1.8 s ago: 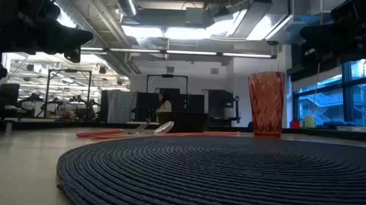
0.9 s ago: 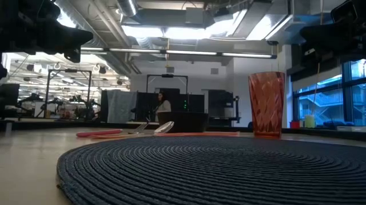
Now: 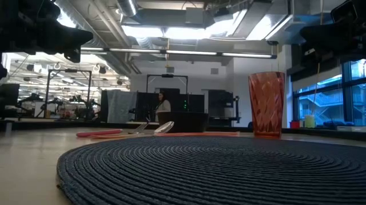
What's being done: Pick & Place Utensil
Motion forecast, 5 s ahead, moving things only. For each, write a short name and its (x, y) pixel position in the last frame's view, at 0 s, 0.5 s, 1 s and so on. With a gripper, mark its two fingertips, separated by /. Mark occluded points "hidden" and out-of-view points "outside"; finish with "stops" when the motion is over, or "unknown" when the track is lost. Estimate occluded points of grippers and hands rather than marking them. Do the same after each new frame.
robot's left gripper: (93, 36)/(93, 36) (93, 36)/(93, 36) (93, 36)/(93, 36) (93, 36)/(93, 36) (90, 7)/(90, 7) outside (98, 23)/(98, 23) stops
robot's right gripper: (309, 28)/(307, 30) (309, 28)/(307, 30) (309, 29)/(307, 30) (309, 28)/(307, 30) (309, 28)/(307, 30) (309, 28)/(307, 30) (302, 20)/(300, 21) (284, 11)/(284, 12) (267, 8)/(267, 8) (263, 48)/(265, 50) (272, 65)/(277, 68)

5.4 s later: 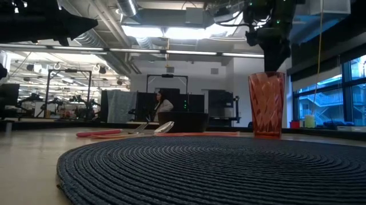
translucent red cup: (266, 104) (266, 104) (266, 104) (265, 92) (262, 76) (283, 58) (298, 60) (303, 82) (303, 92) stops
robot's right gripper: (267, 73)/(271, 77) (266, 83)/(270, 85) (266, 88)/(269, 89) (267, 88)/(267, 88) (262, 62)/(262, 62) (279, 43)/(279, 43) (286, 38)/(286, 39) (289, 70)/(289, 70) (289, 71)/(287, 72) (293, 70)/(290, 72) (273, 31)/(270, 35)

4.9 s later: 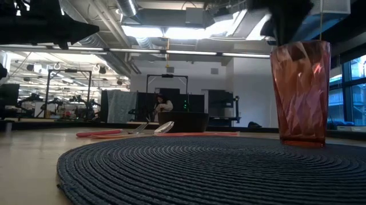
robot's left gripper: (100, 29)/(100, 29) (100, 29)/(100, 29) (100, 30)/(100, 30) (100, 31)/(100, 31) (100, 32)/(100, 32) (100, 32)/(100, 32) (100, 34)/(100, 34) (100, 35)/(100, 35) stops
robot's right gripper: (282, 43)/(279, 47) outside/(256, 2) (248, 8)/(248, 8) (250, 64)/(250, 64) (248, 90)/(248, 90) (242, 88)/(242, 88) (247, 108)/(247, 108) (234, 104)/(234, 104) (220, 110)/(220, 110) (222, 127)/(221, 127) (220, 130)/(217, 130)

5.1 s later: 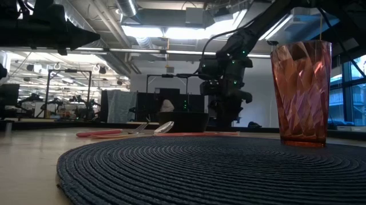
wrapped red straw: (197, 134) (198, 134) (199, 134) (203, 133) (199, 116) (202, 58) (235, 16) (256, 21) hidden hidden hidden
robot's right gripper: (220, 131)/(216, 131) (216, 133)/(213, 132) (219, 142)/(216, 141) (218, 137)/(218, 137) (216, 114)/(216, 114) (211, 61)/(210, 61) outside (266, 26)/(266, 26) (268, 23)/(268, 23) outside outside

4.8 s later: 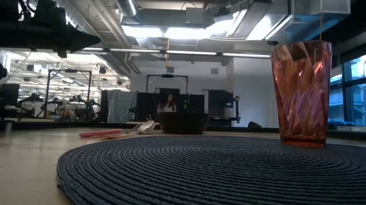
wrapped red straw: hidden hidden hidden (305, 7) (295, 17) (285, 27) (282, 30) (252, 43) (197, 107) (190, 140) (190, 140)
robot's left gripper: (101, 41)/(101, 41) (101, 41)/(101, 41) (101, 41)/(101, 41) (101, 41)/(101, 41) (101, 42)/(101, 42) (101, 42)/(101, 42) (101, 42)/(101, 42) (101, 42)/(101, 42) (100, 41)/(100, 41) (113, 48)/(113, 48) (154, 75)/(155, 73)
robot's right gripper: outside outside outside outside outside (281, 9)/(281, 9) (279, 16)/(278, 18) (280, 21)/(275, 27) (276, 24)/(271, 33) (283, 3)/(277, 11) outside

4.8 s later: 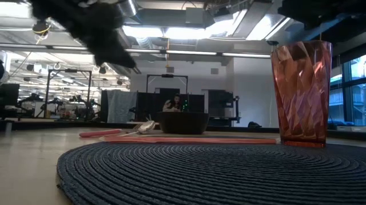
translucent red cup: (302, 93) (302, 93) (302, 93) (302, 93) (304, 93) (302, 92) (313, 99) (349, 116) (353, 124) stops
wrapped red straw: (190, 140) (190, 140) (190, 140) (190, 140) (192, 140) (192, 130) (190, 111) (186, 85) (184, 89) (172, 120) (167, 132)
round dark blue placemat: (223, 168) (223, 168) (223, 168) (223, 168) (226, 168) (218, 165) (206, 159) (212, 147) (210, 150) (208, 161) (208, 165)
robot's left gripper: (137, 67)/(137, 67) (167, 86)/(172, 78) (185, 121)/(190, 116) (224, 127)/(233, 126) (227, 144)/(236, 146) (230, 145)/(232, 146) (230, 119)/(230, 119) (220, 100)/(221, 100) (218, 105)/(219, 105) (209, 116)/(211, 117) (208, 115)/(213, 119)
robot's right gripper: outside/(283, 6) outside/(302, 1) (303, 3)/(302, 4) (303, 5)/(302, 5) (303, 5)/(302, 5) (303, 5)/(302, 5) (303, 5)/(302, 5) (303, 6)/(302, 6) (303, 6)/(302, 7) (300, 10)/(300, 11) (298, 19)/(298, 19)

